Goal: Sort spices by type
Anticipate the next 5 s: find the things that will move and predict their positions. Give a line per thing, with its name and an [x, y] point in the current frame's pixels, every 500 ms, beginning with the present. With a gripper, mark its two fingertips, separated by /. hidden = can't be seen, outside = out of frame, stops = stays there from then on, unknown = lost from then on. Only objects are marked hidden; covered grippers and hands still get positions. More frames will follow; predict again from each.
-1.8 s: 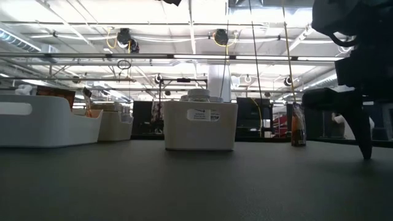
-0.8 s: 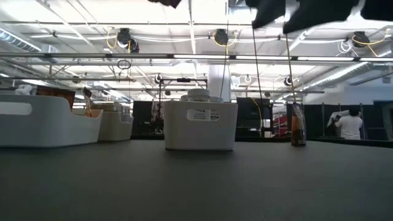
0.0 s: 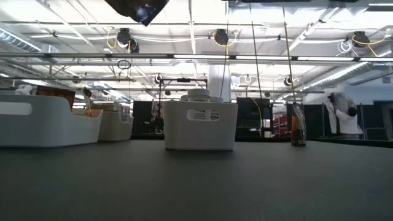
brown and orange spice pouch: [138, 6] [142, 3] [140, 4] [136, 5] [128, 5] [119, 6] [111, 6] [93, 46] [79, 71] [78, 80] [82, 88]
left gripper: outside outside outside outside outside outside outside [98, 49]/[99, 47] [88, 65]/[90, 63] [86, 75]/[88, 72] [87, 88]/[89, 85]
right gripper: outside outside outside outside outside outside [201, 6]/[202, 2] [199, 9]/[199, 4] [199, 20]/[199, 15] [199, 33]/[198, 27] [199, 33]/[198, 27]

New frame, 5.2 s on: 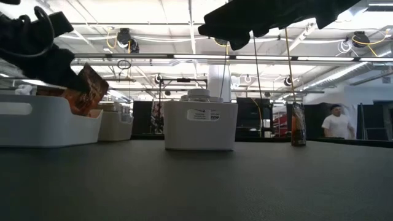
brown and orange spice pouch: [84, 91] [80, 100] stops
left gripper: [88, 93]/[90, 90] [82, 103]/[84, 99] [80, 106]/[83, 102] [81, 88]/[90, 84] [92, 38]/[103, 37] [126, 20]/[131, 18] [181, 62]/[192, 53] [189, 94]/[205, 90] [187, 101]/[204, 98] [187, 101]/[202, 98] [177, 73]/[187, 71]
right gripper: [199, 34]/[198, 28] [199, 33]/[198, 27] [199, 33]/[198, 27] [199, 33]/[198, 27] [205, 34]/[204, 28] [235, 40]/[233, 36] [267, 72]/[265, 69] [272, 91]/[269, 88] [278, 97]/[275, 94] [292, 101]/[281, 100] [291, 100]/[280, 99]

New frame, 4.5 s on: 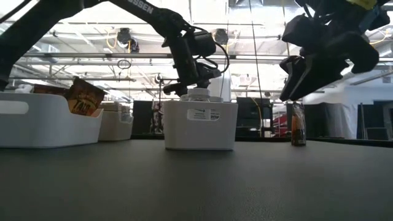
brown spice pouch with white label: hidden hidden hidden [155, 14] [144, 9] [144, 72] [122, 103] [117, 109] stops
left gripper: [187, 101]/[202, 98] [177, 73]/[187, 71] [167, 45]/[172, 43] outside outside [138, 53]/[142, 50] [122, 74]/[127, 71] [128, 65]/[134, 60] [140, 47]/[146, 41] [152, 29]/[158, 22] [116, 31]/[129, 29]
right gripper: [292, 101]/[281, 100] [291, 100]/[280, 99] [290, 99]/[279, 99] [283, 94]/[274, 95] stops

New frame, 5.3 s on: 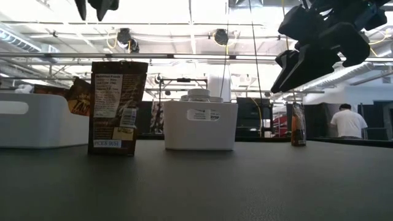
left gripper: [84, 20]/[100, 21] [95, 33]/[112, 36] [105, 45]/[121, 48] [113, 56]/[129, 58] [114, 59]/[130, 61] [115, 62]/[130, 64] [121, 57]/[136, 58] [146, 44]/[160, 44] [175, 29]/[189, 28] [194, 30]/[203, 32] [200, 40]/[208, 41]
right gripper: [282, 92]/[272, 92] [292, 101]/[281, 100] [294, 105]/[283, 104] [297, 108]/[285, 108] [297, 109]/[286, 108] [298, 110]/[287, 109] stops

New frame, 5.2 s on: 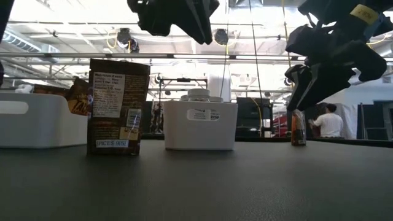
brown spice pouch with white label: [117, 107] [117, 107] [117, 107] [117, 107] [117, 107] [117, 107] [117, 107] [117, 107] [117, 107] [118, 104] [101, 51]
white plastic bin with jars: [200, 125] [200, 125] [200, 125] [200, 125] [199, 125] [198, 125] [190, 125] [190, 125] [190, 125] [196, 125] [197, 125]
left gripper: [201, 44]/[209, 44] [126, 45]/[139, 50] [105, 29]/[119, 35] [115, 40]/[127, 43] [124, 51]/[134, 51] [123, 44]/[132, 41] [127, 45]/[131, 43] [125, 69]/[131, 66] [116, 96]/[123, 91] [113, 99]/[118, 96] [97, 48]/[100, 46]
right gripper: [300, 110]/[289, 110] [287, 97]/[276, 98] [238, 65]/[236, 60] [214, 90]/[212, 85] [191, 114]/[189, 110] [168, 111]/[165, 106] [150, 115]/[147, 108] [150, 114]/[147, 107] [153, 118]/[150, 112] [173, 122]/[168, 116] [191, 91]/[187, 86]

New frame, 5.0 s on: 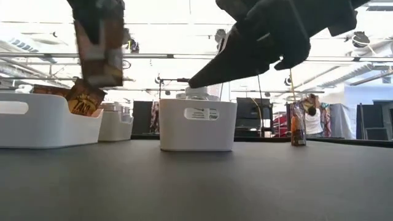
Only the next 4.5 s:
brown spice pouch with white label: [99, 46] [70, 27] [51, 47] [37, 78] [34, 97] [35, 105] [32, 106] [30, 107] [26, 107] [25, 107]
left gripper: [95, 44]/[99, 42] [64, 19]/[69, 17] [45, 35]/[50, 35] [33, 63]/[37, 64] [33, 80]/[38, 82] [38, 86]/[44, 88] [37, 81]/[51, 83] [49, 67]/[65, 67] [90, 31]/[95, 28] [92, 45]/[99, 36]
right gripper: [192, 88]/[189, 83] [205, 68]/[202, 61] [205, 47]/[202, 38] [203, 44]/[200, 34] [199, 47]/[196, 38] [195, 52]/[192, 43] [194, 53]/[191, 44] [191, 49]/[189, 40] [187, 31]/[185, 23] [190, 20]/[188, 12]

